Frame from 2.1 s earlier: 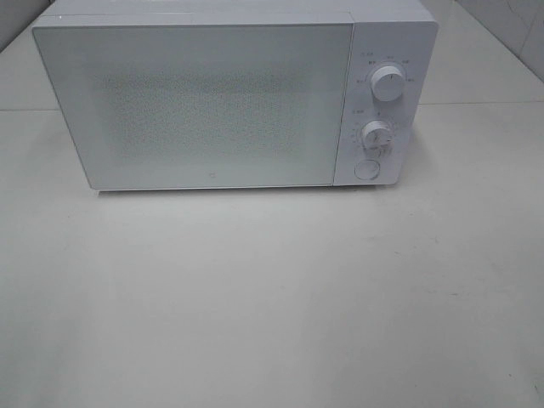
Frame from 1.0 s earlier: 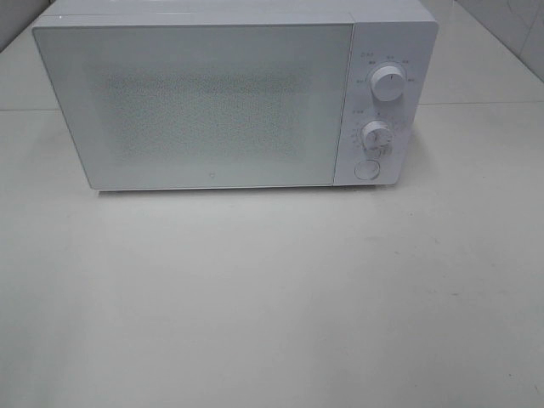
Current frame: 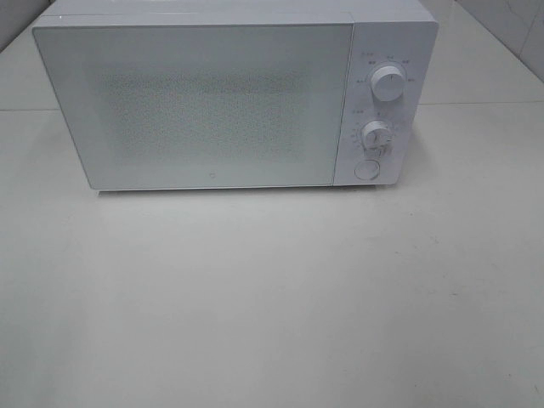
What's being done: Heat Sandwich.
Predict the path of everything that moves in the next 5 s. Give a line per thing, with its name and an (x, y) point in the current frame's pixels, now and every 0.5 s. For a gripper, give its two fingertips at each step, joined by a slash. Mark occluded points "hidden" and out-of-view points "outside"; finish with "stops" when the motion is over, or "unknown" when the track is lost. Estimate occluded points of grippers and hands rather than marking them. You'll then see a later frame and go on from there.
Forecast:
black robot gripper: outside outside outside (520, 66)/(542, 72) (478, 89)/(542, 90) (431, 119)/(527, 119) (390, 149)/(495, 148) (371, 175)/(475, 173) (369, 182)/(466, 195) (377, 171)/(459, 221) (391, 165)/(424, 245)

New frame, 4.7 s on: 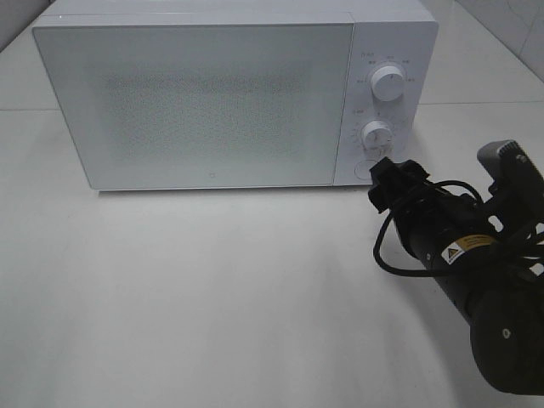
white microwave door: (202, 105) (202, 105) (202, 105) (202, 105) (202, 105) (202, 105) (202, 105) (202, 105) (200, 109) (191, 128) (181, 147)
black robot gripper: (394, 162)/(449, 235) (389, 167)/(408, 252) (385, 184)/(387, 216) (383, 189)/(384, 199) (383, 186)/(384, 195) (381, 171)/(382, 180) (376, 164)/(377, 172) (369, 166)/(370, 174) (364, 167)/(365, 175) stops

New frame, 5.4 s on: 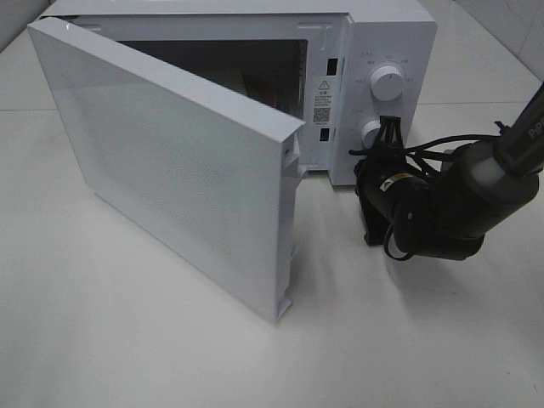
white microwave door: (173, 161) (154, 174) (135, 187) (128, 192) stops
black robot gripper: (363, 167)/(364, 174) (363, 166)/(364, 174) (363, 165)/(364, 173) (368, 175)/(370, 183) (377, 193)/(379, 200) (385, 211)/(389, 218) (397, 214)/(401, 222) (411, 213)/(413, 224) (424, 213)/(426, 226) (424, 198)/(425, 228) (421, 180)/(420, 231)

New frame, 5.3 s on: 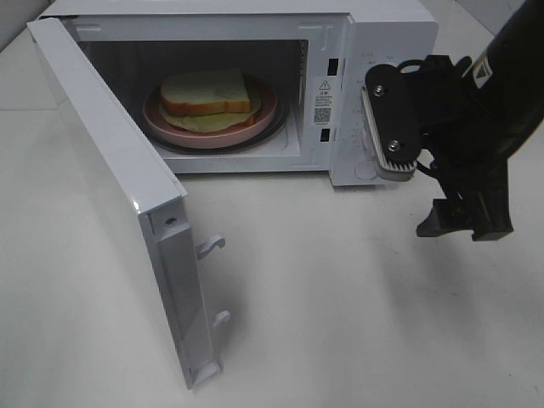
pink plate: (210, 112) (210, 112) (210, 112) (210, 112) (210, 112) (210, 112) (210, 112) (210, 112) (226, 110) (224, 115) (219, 123)
sandwich: (209, 100) (209, 100) (209, 100) (209, 100) (209, 100) (209, 100) (209, 100) (209, 100) (224, 100) (224, 104) (219, 111)
black robot gripper: (420, 170)/(417, 232) (363, 147)/(360, 206) (311, 127)/(309, 182) (270, 118)/(267, 168) (240, 117)/(237, 165) (230, 120)/(227, 164) (232, 124)/(230, 161) (234, 131)/(234, 153) (239, 136)/(239, 144) (243, 140)/(244, 148) (250, 143)/(251, 151)

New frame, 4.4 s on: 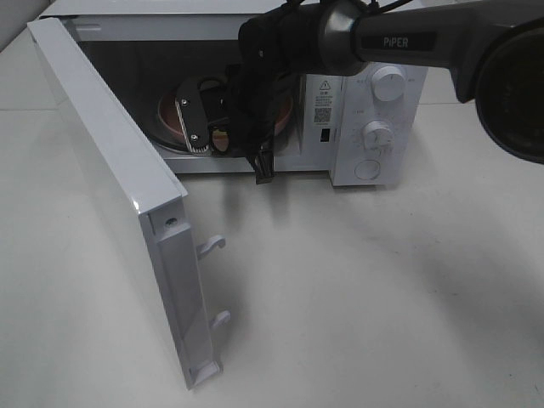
pink plate: (225, 114) (218, 121) (225, 134) (241, 139) (256, 144) (286, 154) (344, 180) (427, 203) (480, 216) hidden hidden
sandwich: (224, 103) (218, 110) (224, 122) (239, 127) (255, 132) (286, 140) (345, 163) (428, 184) (480, 196) hidden hidden
black robot gripper: (242, 139)/(243, 147) (246, 143)/(248, 150) (270, 147)/(273, 155) (293, 151)/(295, 160) (315, 156)/(318, 165) (356, 163)/(359, 173) (428, 188)/(431, 199) outside outside outside outside

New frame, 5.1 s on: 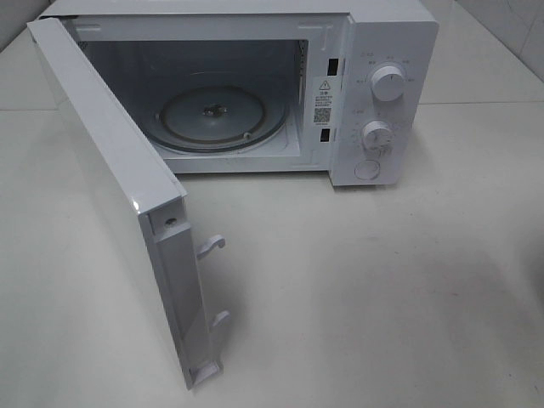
black robot gripper: outside outside (540, 247)/(542, 258) (539, 242)/(542, 251) (534, 247)/(533, 255) (525, 260)/(517, 267) (522, 263)/(513, 271) (527, 259)/(496, 277) (534, 224)/(488, 247) (540, 196)/(508, 217) outside

